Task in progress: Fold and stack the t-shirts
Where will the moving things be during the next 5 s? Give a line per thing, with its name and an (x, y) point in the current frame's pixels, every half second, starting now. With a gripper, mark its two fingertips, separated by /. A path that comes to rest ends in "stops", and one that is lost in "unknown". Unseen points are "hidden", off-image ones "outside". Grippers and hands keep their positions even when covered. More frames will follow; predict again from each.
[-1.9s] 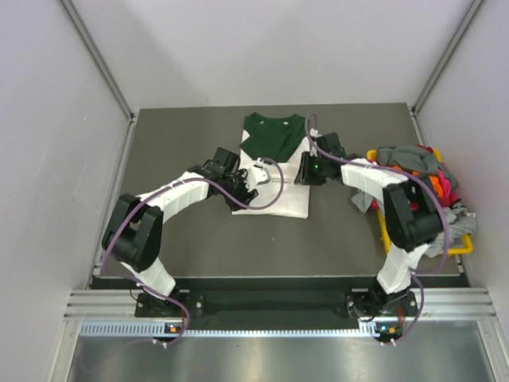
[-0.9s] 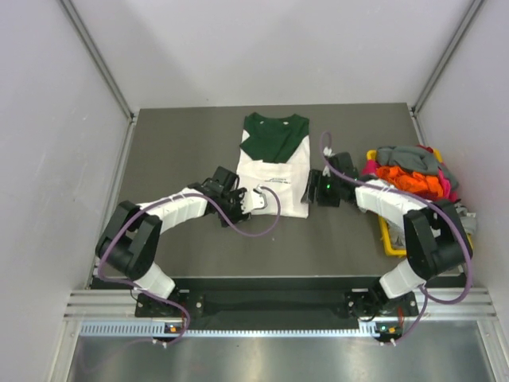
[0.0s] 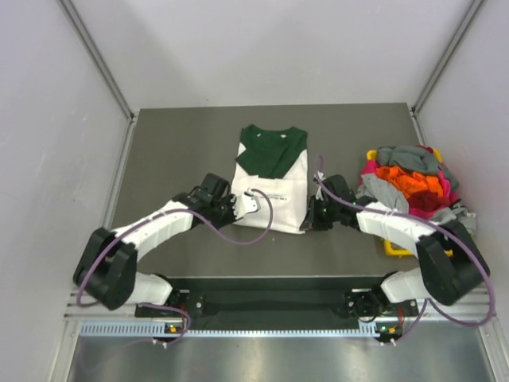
white and green t-shirt: (270, 180) (273, 199) (273, 186) (275, 179) (277, 175) stops
robot's left gripper: (230, 221)/(230, 221) (225, 222)/(225, 222) (238, 174)/(238, 174) (241, 167)/(241, 167) (241, 136)/(241, 136) (238, 130)/(242, 133) (253, 143)/(255, 146) (255, 150)/(258, 152) (237, 131)/(244, 134) (246, 141)/(253, 145) (247, 152)/(250, 154)
robot's right gripper: (301, 228)/(302, 228) (302, 246)/(302, 246) (311, 186)/(311, 186) (310, 168)/(310, 168) (313, 159)/(313, 159) (310, 145)/(324, 151) (308, 157)/(311, 157) (297, 157)/(299, 157) (302, 143)/(311, 146) (307, 166)/(321, 171) (304, 168)/(313, 172)

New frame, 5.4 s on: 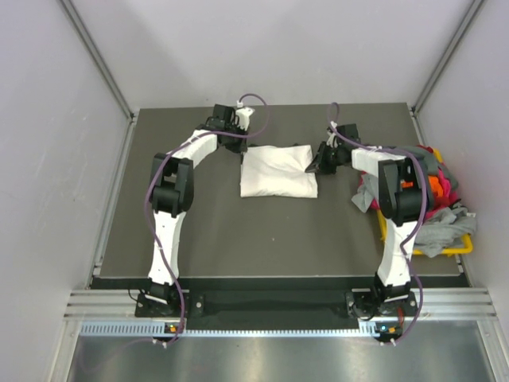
white and green t-shirt: (278, 171) (281, 165) (330, 136) (380, 125) (383, 126) (383, 126) (383, 126) (388, 127) stops
robot's left gripper: (245, 149)/(245, 149) (228, 137)/(246, 146) (214, 135)/(234, 147) (203, 144)/(223, 155) (201, 143)/(222, 154) (197, 146)/(218, 158) (194, 153)/(215, 164) (194, 153)/(215, 164) (194, 158)/(214, 171) (182, 199)/(204, 211) (174, 212)/(198, 222)
robot's right gripper: (307, 171)/(308, 172) (308, 158)/(309, 158) (357, 128)/(358, 128) (406, 121)/(407, 122) (410, 118)/(429, 123) (372, 114)/(377, 114) (341, 141)/(341, 142) (355, 143)/(355, 143) (337, 143)/(358, 145) (324, 160)/(350, 160) (336, 200)/(363, 204)

